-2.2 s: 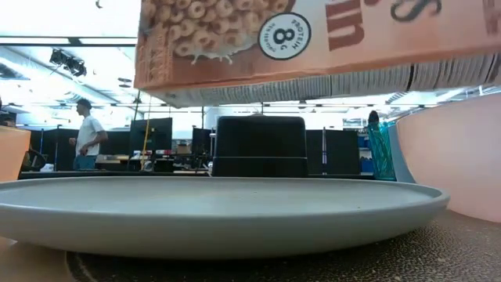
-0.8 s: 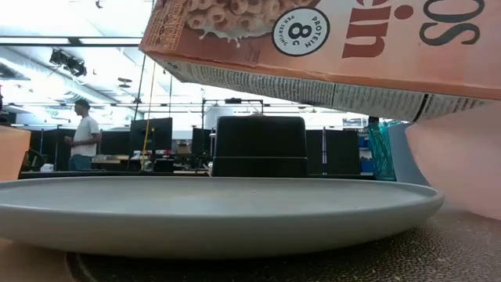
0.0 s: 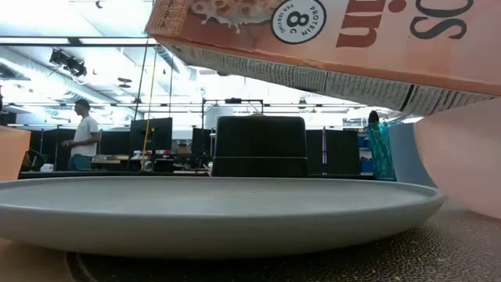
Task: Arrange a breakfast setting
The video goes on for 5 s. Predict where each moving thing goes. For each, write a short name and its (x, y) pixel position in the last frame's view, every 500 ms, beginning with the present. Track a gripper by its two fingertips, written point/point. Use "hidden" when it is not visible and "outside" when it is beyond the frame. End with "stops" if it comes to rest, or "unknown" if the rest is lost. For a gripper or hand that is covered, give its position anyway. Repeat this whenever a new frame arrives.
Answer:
Cheerios Protein cereal box: (334, 28) (335, 29) (334, 25) (342, 29) (349, 27) stops

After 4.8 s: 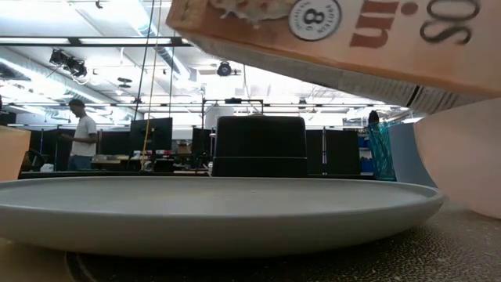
Cheerios Protein cereal box: (349, 27) (348, 30) (347, 31) (345, 30) (345, 29) (347, 31) (348, 33) (345, 34) (335, 43) (317, 54) (300, 64)

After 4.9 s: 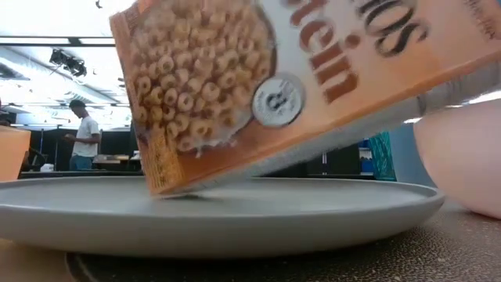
Cheerios Protein cereal box: (301, 63) (296, 67) (300, 67) (294, 51) (278, 32) (258, 38) (210, 41) (163, 67) (139, 90) (119, 105) (107, 106)
robot's left gripper: outside outside (257, 7)/outside outside outside outside outside (152, 39)/(152, 39) (138, 77)/(139, 77) (115, 93)/(116, 93) (106, 92)/(107, 92)

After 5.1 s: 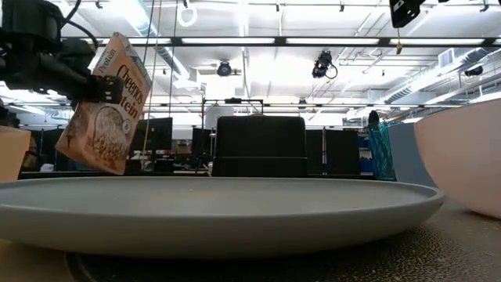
Cheerios Protein cereal box: (105, 106) (109, 109) (108, 110) (106, 111) (105, 112) stops
robot's left gripper: (105, 95)/(106, 95) (105, 107)/(106, 107) (108, 106)/(109, 106) (111, 104)/(112, 104) (102, 103)/(103, 103) (102, 113)/(106, 113) (103, 93)/(122, 92) (102, 74)/(118, 76) (102, 48)/(115, 49) (102, 49)/(117, 50) (105, 32)/(125, 31)

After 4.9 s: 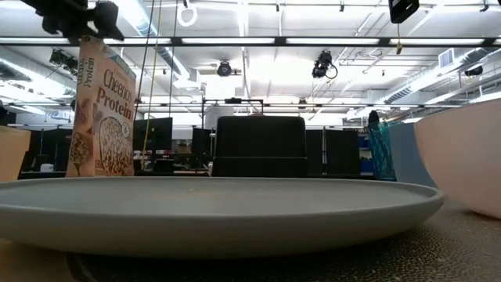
bagel half: (257, 129) (257, 129) (257, 129) (257, 129) (257, 129) (257, 129) (257, 129) (257, 129) (257, 129) (257, 129) (256, 111)
robot's left gripper: (104, 39)/(124, 38) outside outside outside outside (180, 41)/(176, 31) (164, 56)/(159, 45) stops
robot's right gripper: outside outside outside outside/(349, 4) (290, 28)/(289, 32) (267, 66)/(267, 69) (253, 100)/(253, 101) (253, 106)/(253, 107) (255, 110)/(255, 111) (255, 116)/(256, 117) (255, 110)/(255, 111)

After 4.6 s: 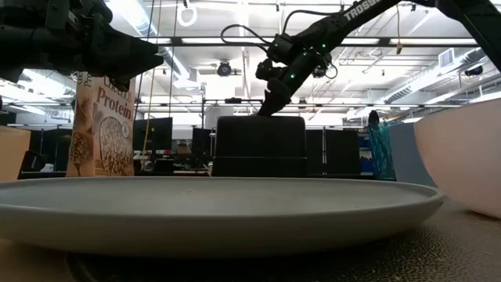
bagel half: (257, 129) (255, 106) (254, 83) (253, 60) (259, 82) (268, 94) (304, 136) (327, 168) (326, 186) (326, 193) (326, 193)
robot's left gripper: (164, 59)/(159, 48) (164, 59)/(159, 48) (164, 59)/(159, 48) (164, 58)/(159, 47) (164, 57)/(159, 46) (164, 65)/(158, 57) (164, 63)/(158, 55) (164, 62)/(159, 55) (157, 24)/(151, 13) (145, 38)/(142, 26) outside
robot's right gripper: (255, 116)/(256, 116) (254, 105)/(255, 106) (252, 68)/(252, 70) (249, 39)/(247, 43) (252, 65)/(249, 73) (250, 70)/(247, 83) (272, 101)/(269, 115) (284, 112)/(281, 135) (286, 57)/(280, 72) outside/(299, 7) outside/(317, 3)

